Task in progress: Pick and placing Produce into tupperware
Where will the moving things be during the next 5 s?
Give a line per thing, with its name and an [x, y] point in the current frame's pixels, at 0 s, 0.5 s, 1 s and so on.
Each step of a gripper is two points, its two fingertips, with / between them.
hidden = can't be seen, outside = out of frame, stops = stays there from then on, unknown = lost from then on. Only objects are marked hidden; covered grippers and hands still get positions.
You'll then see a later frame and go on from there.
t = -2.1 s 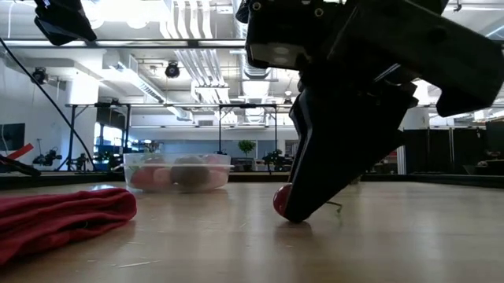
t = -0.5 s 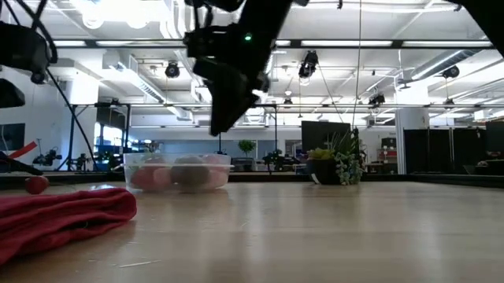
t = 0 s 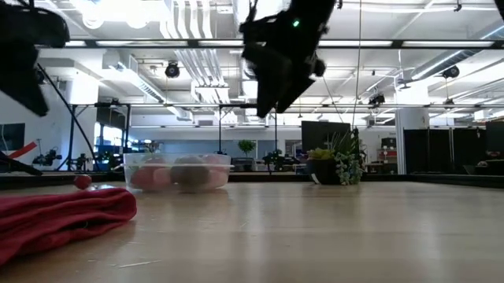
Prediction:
small round red fruit: [83, 182] [117, 181] [126, 181] [131, 182] [130, 182] [130, 182] [130, 182] [129, 181] [129, 179] hidden hidden
clear tupperware with produce: [177, 172] [177, 172] [185, 173] [190, 173] stops
robot's left gripper: [33, 126]/[34, 121] [65, 134]/[84, 131] [102, 170]/[121, 164] [119, 185]/[129, 181] [133, 194]/[144, 192] [135, 188]/[143, 187] [133, 192]/[139, 191] [133, 192]/[138, 191] [131, 192]/[135, 192] [161, 136]/[165, 132] [196, 145]/[202, 137]
robot's right gripper: [261, 121]/[278, 115] [290, 95]/[315, 96] [298, 95]/[320, 97] [306, 98]/[327, 99] stops

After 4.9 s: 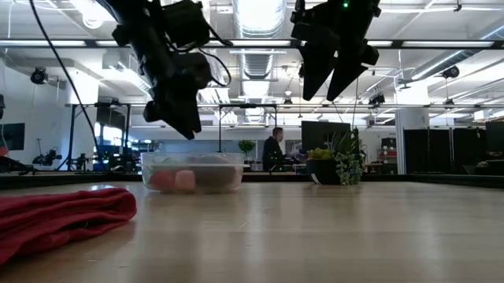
robot's left gripper: [194, 139]/[199, 132] [191, 66]/[194, 46] outside outside outside [77, 2]/outside [98, 25]/outside [114, 50]/[99, 27] [118, 64]/[103, 41] [123, 90]/[113, 71] [127, 99]/[118, 83]
robot's right gripper: [308, 100]/[329, 100] [297, 68]/[314, 74] outside outside outside/[314, 6] outside/[368, 31] [395, 9]/[379, 51] [398, 6]/[381, 49] [389, 26]/[379, 63] [388, 47]/[379, 79] [390, 84]/[383, 108]

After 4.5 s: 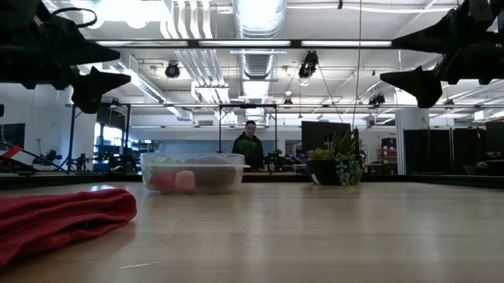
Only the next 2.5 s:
robot's left gripper: [123, 90]/[113, 71] [127, 99]/[118, 83] [128, 103]/[120, 88] [129, 106]/[120, 91] stops
robot's right gripper: [388, 47]/[379, 79] [390, 84]/[383, 108] stops

